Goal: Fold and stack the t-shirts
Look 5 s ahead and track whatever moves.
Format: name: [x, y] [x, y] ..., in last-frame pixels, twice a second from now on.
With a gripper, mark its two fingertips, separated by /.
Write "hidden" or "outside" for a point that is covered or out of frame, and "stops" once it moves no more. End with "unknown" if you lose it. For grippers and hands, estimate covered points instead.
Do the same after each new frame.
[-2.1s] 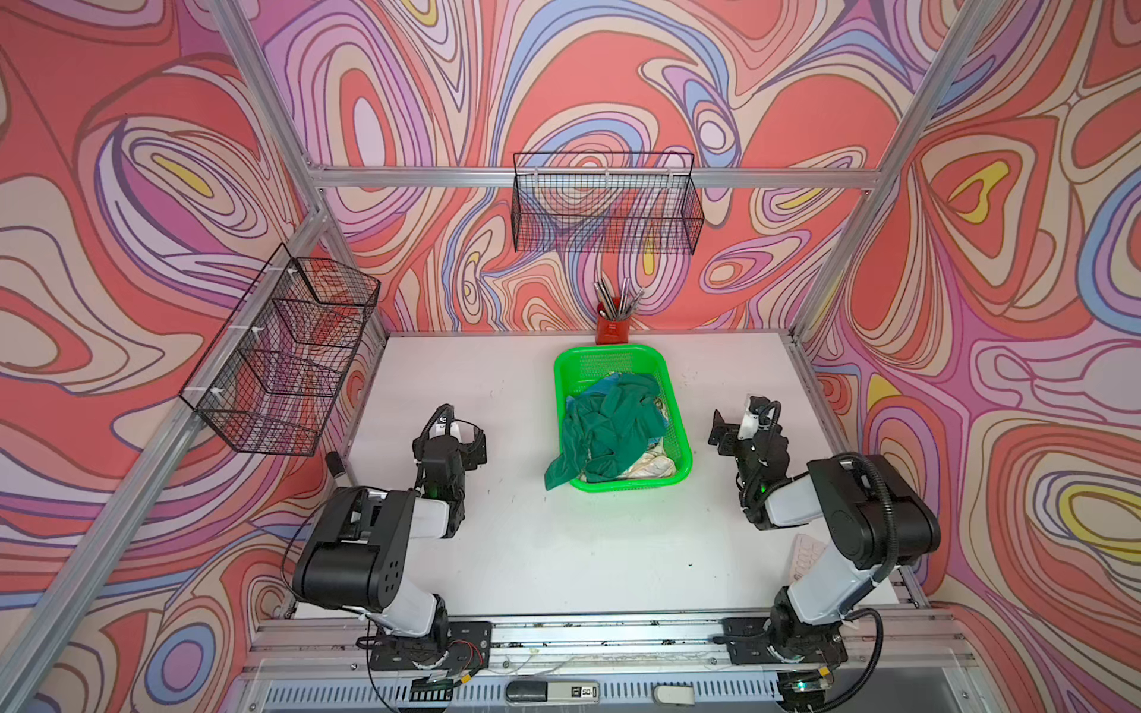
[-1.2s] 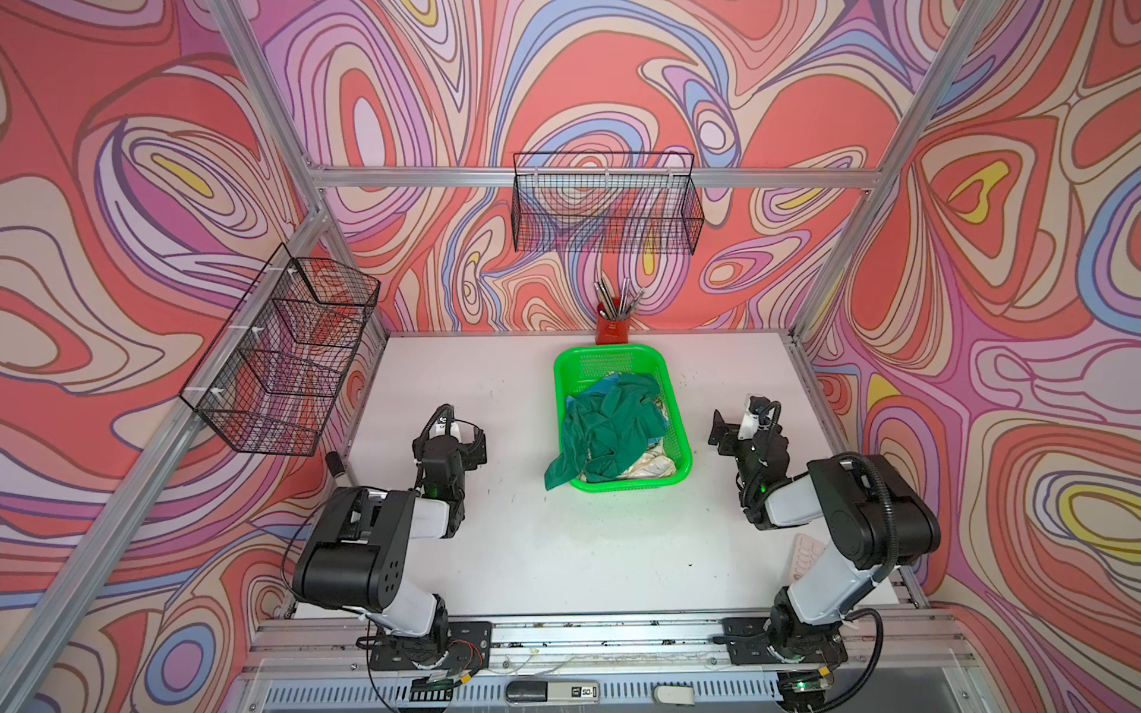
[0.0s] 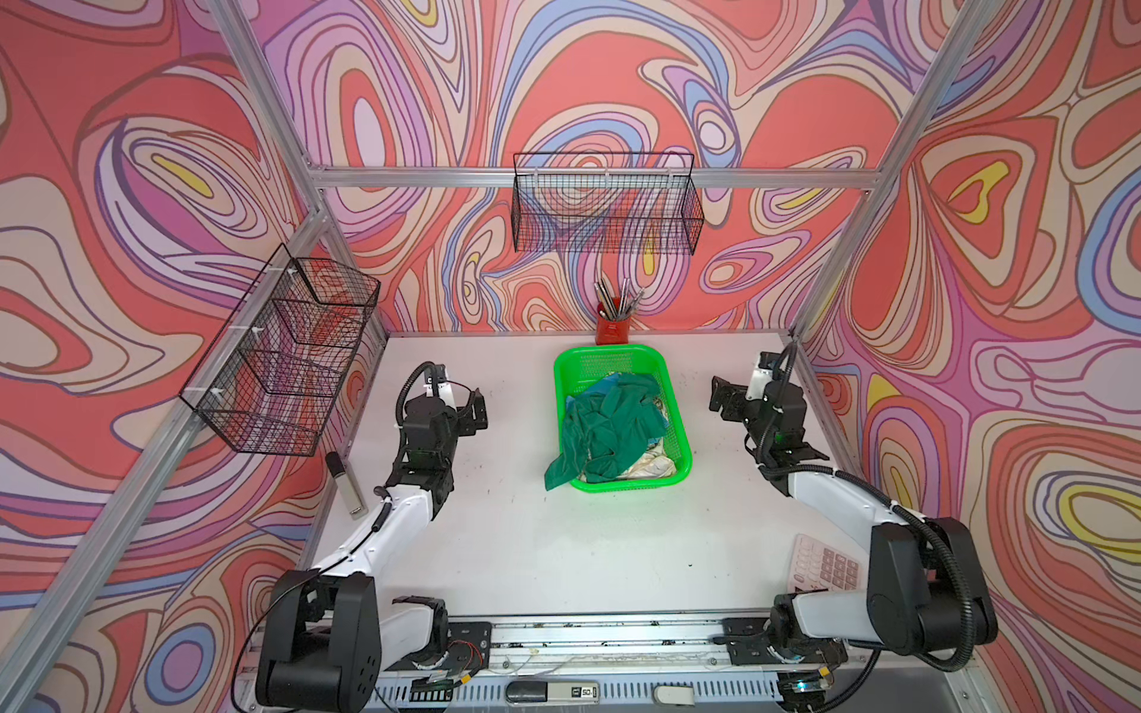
green plastic basket: [620, 417] [623, 417] [659, 413] [669, 412] [669, 412] [673, 410] [746, 385] [774, 366] [780, 362] stops
green t-shirt: [610, 430] [612, 429] [654, 425] [665, 424] [665, 424] [669, 422] [738, 396] [765, 374] [773, 369] stops
blue t-shirt: [613, 410] [615, 410] [647, 406] hidden hidden hidden hidden hidden hidden hidden hidden
beige patterned t-shirt: [638, 451] [641, 450] [690, 441] [702, 438] [702, 438] [706, 437] [759, 419] hidden hidden hidden hidden
robot's left gripper: [433, 394]/[479, 392] [457, 419]/[499, 417] [459, 420]/[501, 418] [479, 428]/[519, 426] [490, 434]/[529, 433] stops
robot's right gripper: [712, 379]/[752, 384] [672, 430]/[711, 428] [711, 406]/[754, 406] [621, 380]/[651, 374] [596, 418]/[612, 413] [608, 423]/[616, 420] [680, 379]/[684, 378] [712, 357]/[716, 356] [720, 353]/[724, 352] [727, 353]/[733, 351] [754, 327]/[797, 327]

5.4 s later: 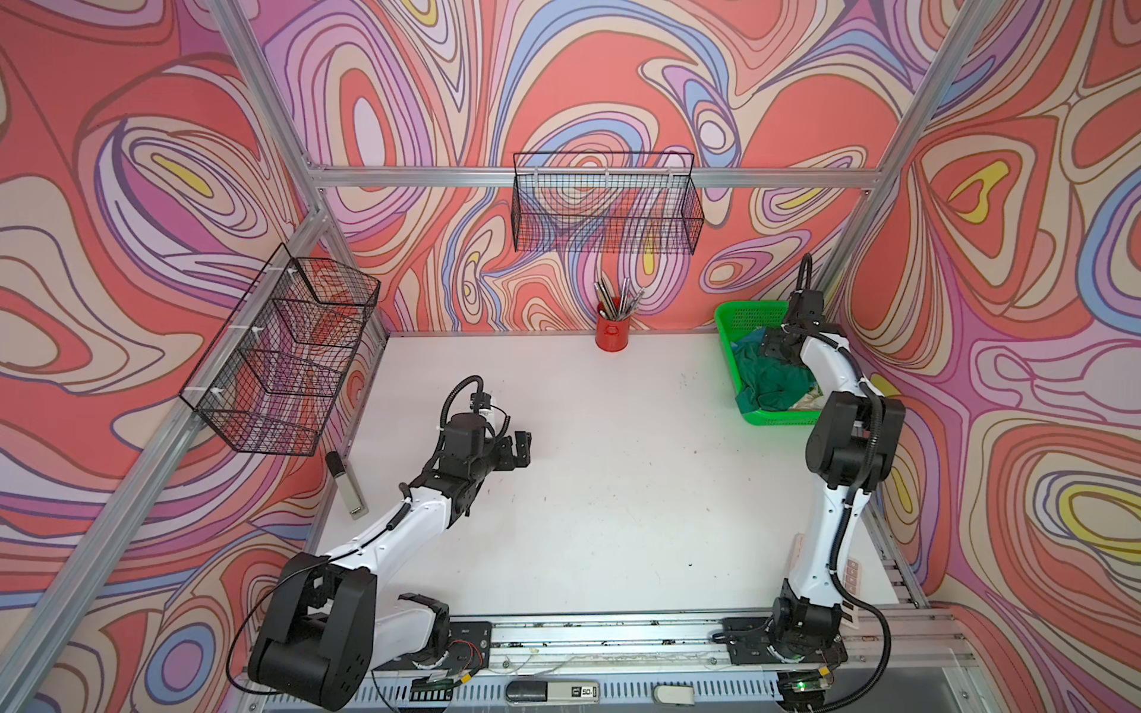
green t-shirt: [776, 371] [774, 349] [760, 332] [686, 348] [591, 411] [594, 471] [596, 508] [597, 510] [599, 506] [604, 475] [591, 461]
robot's left gripper: [491, 438]/[530, 437] [491, 439]/[530, 438] [493, 438]/[532, 438] [485, 433]/[526, 433] [452, 443]/[498, 436] [454, 442]/[499, 436] [541, 443]/[578, 449] [579, 456]/[608, 463] [589, 472]/[605, 476] [579, 416]/[579, 416] [536, 448]/[537, 448]
robot's right gripper: [768, 348]/[807, 358] [775, 353]/[775, 353] [798, 294]/[798, 295] [718, 290]/[718, 290] [588, 383]/[589, 383] [611, 464]/[642, 443] [629, 498]/[663, 499] [629, 506]/[650, 513] [629, 517]/[632, 518] [647, 455]/[648, 455] [652, 458]/[652, 458]

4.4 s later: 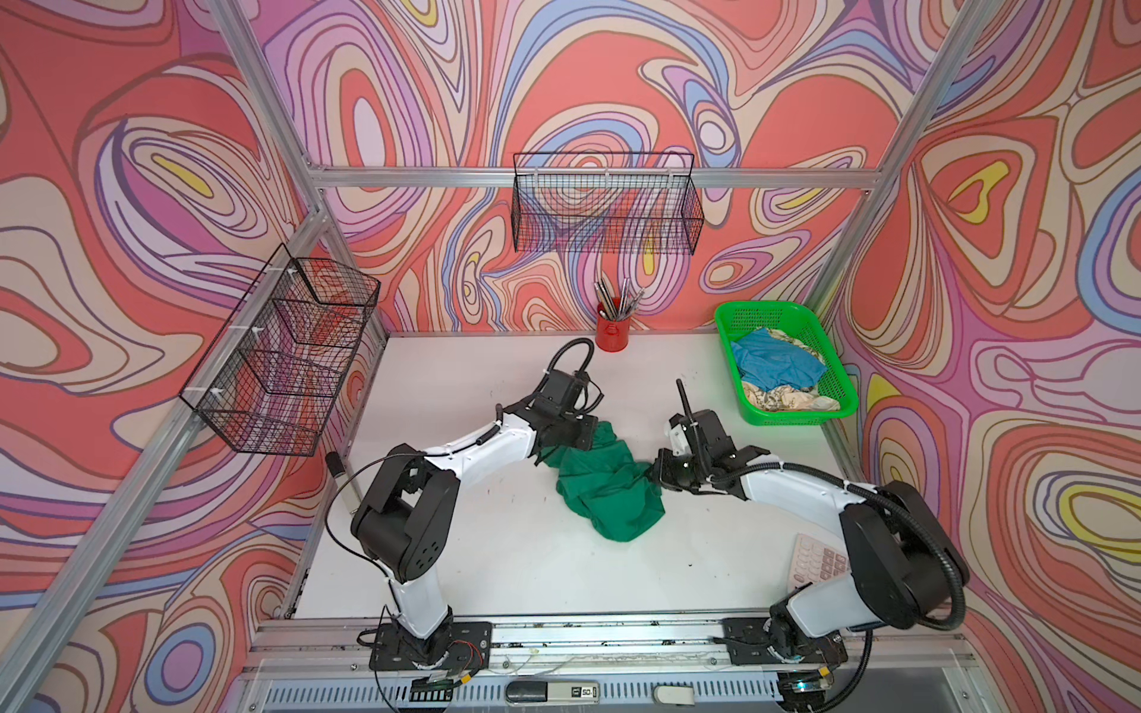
green t-shirt: [606, 481] [597, 451] [572, 493] [572, 495] [572, 492] [571, 491] [579, 482] [583, 471] [585, 461] stops
robot's left gripper: [590, 433]/[591, 433] [543, 430]/[543, 430] [514, 474]/[536, 471] [524, 452]/[552, 450] [517, 439]/[545, 438] [499, 401]/[526, 399] [512, 414]/[512, 414] [468, 412]/[468, 412] [461, 426]/[462, 426] stops
robot's right gripper: [645, 476]/[645, 476] [660, 434]/[660, 434] [636, 523]/[658, 516] [621, 468]/[648, 464] [654, 464]/[678, 463] [659, 461]/[683, 460] [668, 452]/[691, 452] [713, 438]/[736, 443] [650, 451]/[678, 454] [630, 504]/[653, 509] [641, 504]/[641, 504]

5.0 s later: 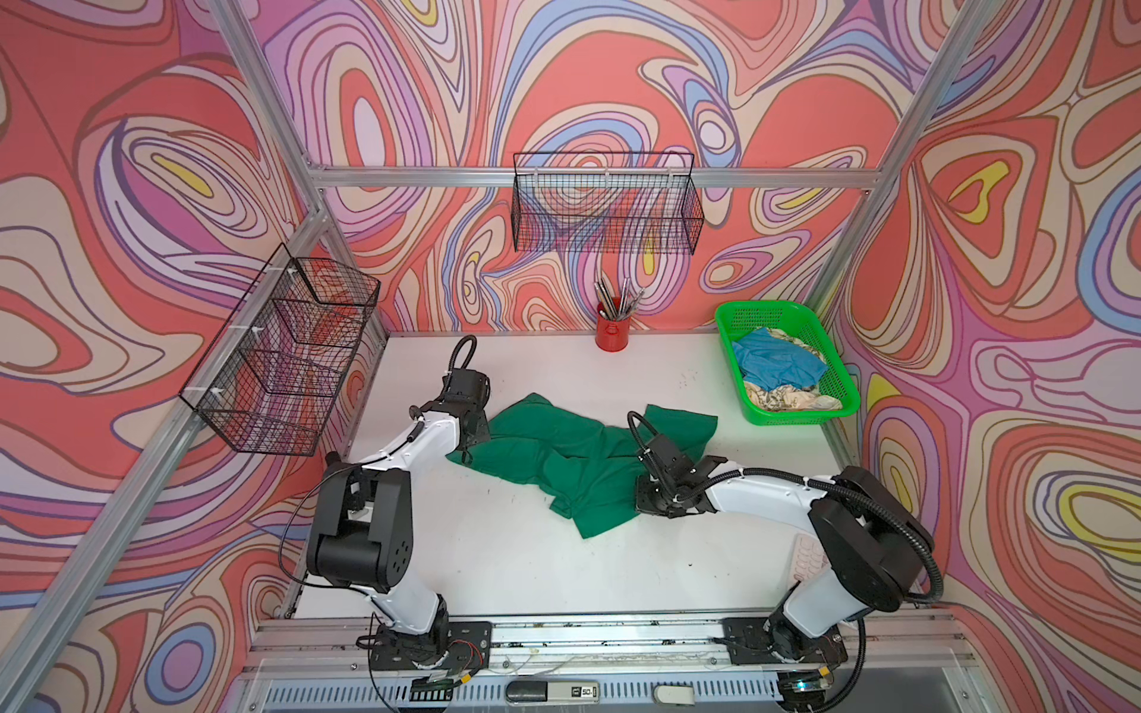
green t-shirt: [587, 460] [585, 465] [585, 474] [590, 476] [603, 466] [603, 463] [601, 461] [595, 451] [590, 441] stops
robot's left gripper: [464, 434]/[464, 434] [462, 433]/[462, 433] [475, 396]/[506, 392] [528, 423]/[552, 424] [534, 429]/[557, 429] [543, 412]/[563, 412] [528, 413]/[548, 411] [518, 414]/[544, 411] [485, 435]/[516, 426] [448, 461]/[479, 447] [466, 472]/[487, 463]
robot's right gripper: [641, 504]/[641, 504] [634, 529]/[634, 529] [661, 470]/[681, 475] [650, 446]/[667, 448] [628, 400]/[646, 402] [636, 458]/[656, 459] [659, 446]/[659, 446] [668, 388]/[682, 389] [653, 468]/[671, 470] [674, 435]/[690, 438] [681, 433]/[698, 436]

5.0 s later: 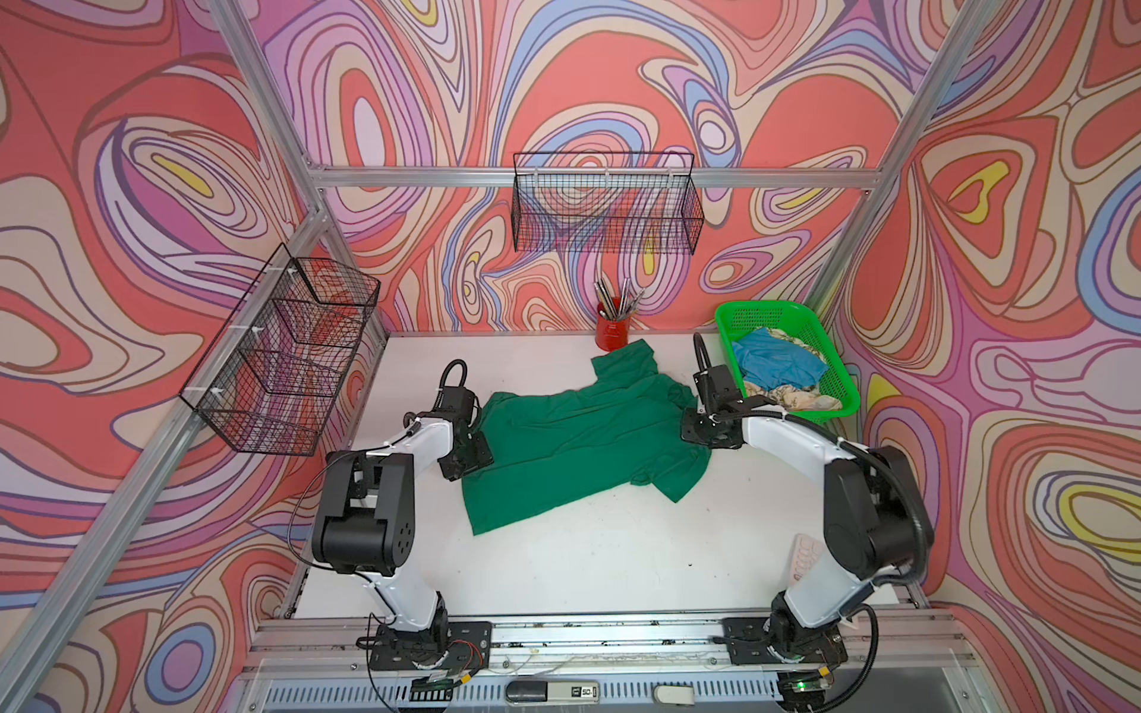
green t-shirt: [590, 438] [590, 438] [590, 438] [590, 438] [588, 438] [587, 438] [587, 438] [587, 438] [590, 428] [598, 413] [589, 388]
robot's left gripper: [466, 471]/[487, 462] [464, 454]/[489, 444] [447, 492]/[473, 475] [447, 499]/[474, 482] [458, 527]/[479, 510] [464, 527]/[475, 519] [461, 525]/[472, 517] [463, 522]/[471, 515] [469, 480]/[469, 480] [456, 443]/[456, 443] [436, 343]/[436, 343]
robot's right gripper: [682, 431]/[699, 435] [689, 458]/[706, 462] [665, 501]/[679, 506] [667, 498]/[667, 498] [682, 474]/[682, 474] [686, 472]/[686, 473] [685, 471]/[685, 471] [685, 471]/[685, 471] [689, 439]/[689, 439] [708, 401]/[708, 401] [743, 321]/[743, 321]

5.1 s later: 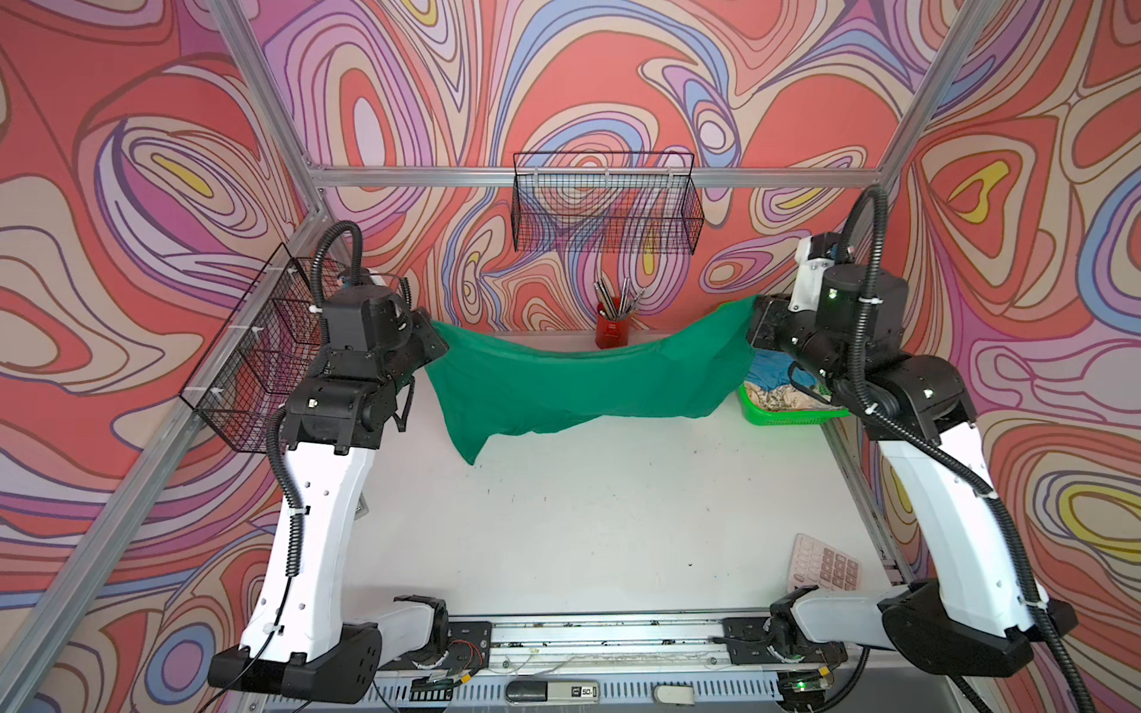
green t-shirt: [585, 380] [608, 375] [619, 373] [620, 389] [604, 433] [602, 465] stops
robot's left gripper: [427, 325]/[427, 325] [403, 289]/[403, 289] [354, 269]/[354, 269] [304, 270]/[304, 270] [436, 273]/[436, 273] [492, 363]/[492, 363] [489, 355]/[489, 355] [480, 370]/[480, 370] [481, 377]/[481, 377] stops
robot's right gripper: [757, 301]/[757, 301] [815, 246]/[815, 246] [867, 227]/[867, 227] [947, 214]/[947, 214] [781, 251]/[781, 251] [701, 358]/[701, 358] [690, 360]/[690, 360] [694, 357]/[694, 357] [694, 378]/[694, 378] [693, 395]/[693, 395] [699, 391]/[699, 391]

